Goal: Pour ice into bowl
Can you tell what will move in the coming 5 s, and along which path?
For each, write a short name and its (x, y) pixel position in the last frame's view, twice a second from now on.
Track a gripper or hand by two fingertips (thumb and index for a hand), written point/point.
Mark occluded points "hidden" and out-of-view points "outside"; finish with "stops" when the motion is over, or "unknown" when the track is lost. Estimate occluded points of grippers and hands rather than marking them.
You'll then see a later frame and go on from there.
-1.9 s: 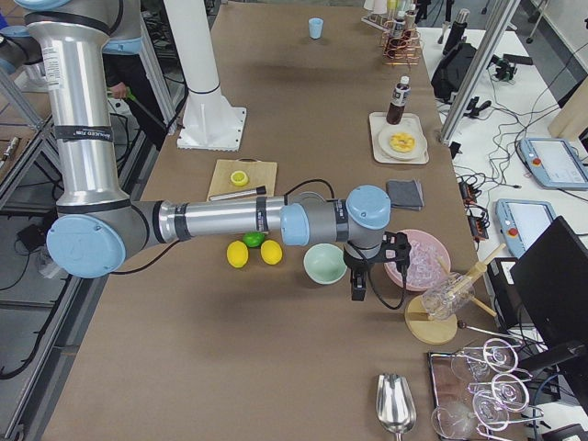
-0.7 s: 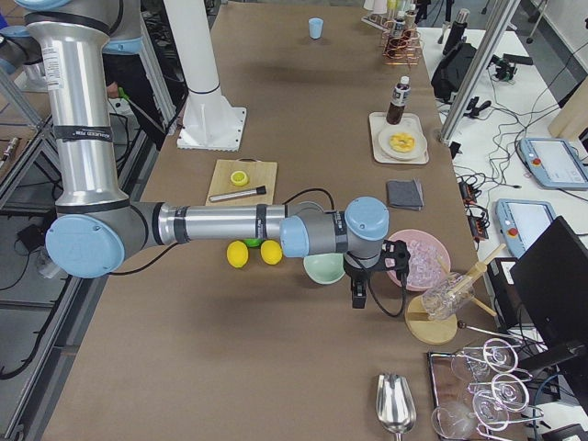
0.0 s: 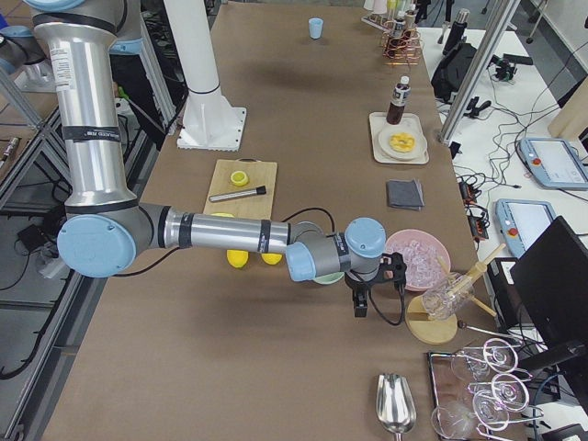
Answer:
pale green bowl: (325, 264) (325, 264) (325, 264) (325, 264) (324, 264) (323, 264) (331, 241) (342, 212) (353, 177) (365, 141) (354, 120)
robot's left gripper: outside outside (316, 8)/(329, 14) (309, 14)/(323, 20) (308, 23)/(322, 31) (308, 28)/(321, 36) stops
robot's right gripper: (356, 280)/(358, 310) (355, 260)/(356, 288) (347, 253)/(350, 279) (331, 265)/(334, 290) (323, 276)/(326, 297) (324, 284)/(324, 286) (331, 263)/(331, 265) (347, 226)/(347, 227) (361, 181)/(362, 182) (367, 151)/(367, 152) (364, 115)/(365, 115)

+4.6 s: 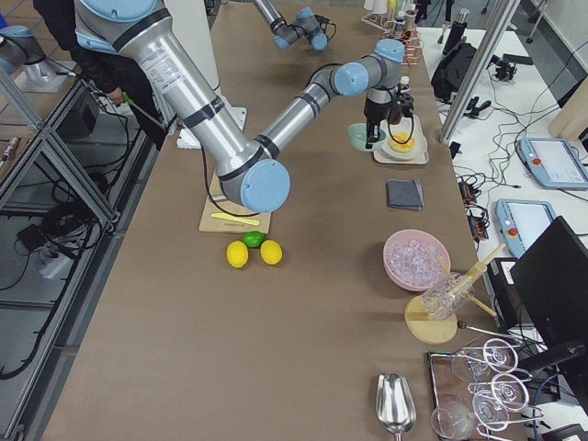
pale green bowl: (367, 137) (353, 118) (339, 98) (326, 80) (323, 84) (320, 88) stops
robot's left gripper: (306, 30)/(320, 35) (305, 30)/(319, 35) (306, 29)/(320, 34) (306, 27)/(318, 32) (308, 28)/(318, 32) (314, 27)/(324, 32) (320, 31)/(331, 36) (328, 37)/(339, 42) (331, 35)/(342, 40) (328, 42)/(340, 47) (324, 55)/(336, 60)
robot's right gripper: (368, 147)/(368, 148) (363, 111)/(363, 112) (349, 91)/(349, 91) (327, 86)/(328, 87) (320, 91)/(320, 92) (319, 98)/(319, 98) (323, 98)/(323, 100) (335, 83)/(336, 93) (371, 74)/(374, 89) (396, 106)/(406, 121) (401, 160)/(409, 184)

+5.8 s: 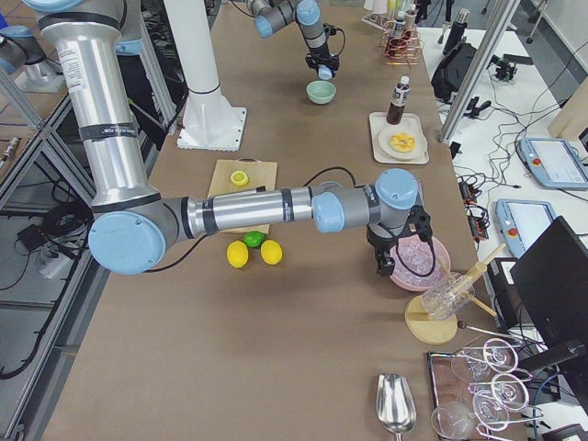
light blue cup: (324, 72) (325, 77) (327, 80) (329, 83) (330, 81) (330, 82) (330, 83) (329, 78) (330, 63) (333, 38) (336, 16)
robot's left gripper: (319, 75)/(332, 76) (315, 89)/(328, 89) (315, 95)/(329, 94) (322, 90)/(337, 88) (324, 90)/(338, 86) (325, 91)/(339, 86) (323, 97)/(337, 92) (320, 92)/(334, 88) (324, 71)/(338, 69) (327, 40)/(341, 40) (329, 16)/(341, 19)
robot's right gripper: (371, 242)/(380, 271) (357, 270)/(364, 301) (352, 281)/(355, 312) (352, 282)/(355, 313) (352, 280)/(355, 311) (354, 279)/(357, 311) (355, 279)/(358, 310) (358, 274)/(361, 305) (362, 266)/(365, 296) (364, 254)/(366, 283) (370, 220)/(370, 246)

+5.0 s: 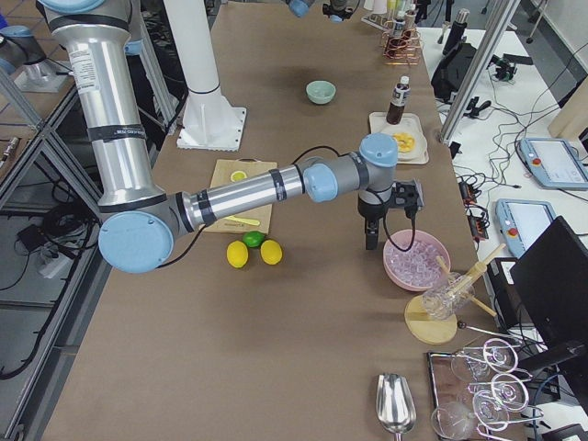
pale green bowl: (321, 92) (321, 92) (321, 92) (321, 92) (321, 92) (321, 92) (321, 92) (320, 91) (324, 88) (333, 86) (348, 93)
human hand: outside (121, 96)/(119, 104) (122, 96)/(119, 104) (123, 96)/(119, 104) (123, 95)/(118, 104) (119, 91)/(115, 99) (116, 87)/(111, 95) (117, 79)/(112, 87) stops
robot's left gripper: (329, 18)/(341, 20) (324, 7)/(335, 11) (318, 12)/(329, 17) (314, 22)/(324, 26) (312, 27)/(322, 32) stops
robot's right gripper: (369, 224)/(370, 250) (378, 181)/(375, 202) (364, 139)/(361, 155) (341, 101)/(338, 115) (327, 92)/(326, 104) (320, 93)/(320, 105) (317, 93)/(318, 105) (319, 97)/(319, 102) (322, 98)/(322, 98) (334, 93)/(334, 93) (354, 99)/(354, 100)

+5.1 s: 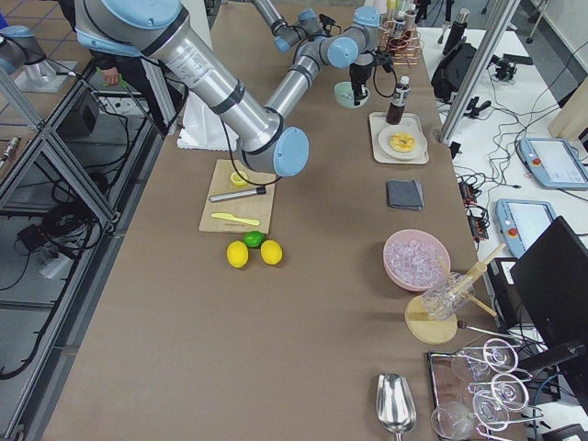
pale green bowl: (351, 95) (347, 144) (343, 193) (339, 235) (337, 259) (335, 281) (333, 294) (331, 298) stops
robot's left gripper: (310, 26)/(324, 33) (305, 21)/(319, 30) (322, 8)/(335, 21) outside outside outside outside outside outside outside outside
robot's right gripper: (356, 105)/(357, 106) (368, 147)/(368, 148) (363, 211)/(363, 212) (341, 262)/(342, 264) (339, 293)/(339, 294) (340, 300)/(340, 301) (338, 314)/(338, 315) (336, 315)/(337, 317) (336, 307)/(340, 321) (346, 293)/(353, 324) (350, 258)/(354, 289)

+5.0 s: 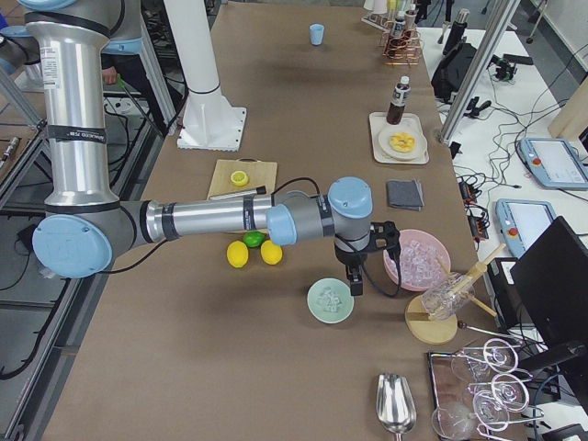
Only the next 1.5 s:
human hand: (117, 75)/(111, 84) (115, 68)/(110, 77) (115, 62)/(110, 70) outside
robot's right gripper: (350, 262)/(355, 292) (342, 239)/(344, 269) (338, 242)/(339, 273) (337, 249)/(338, 280)

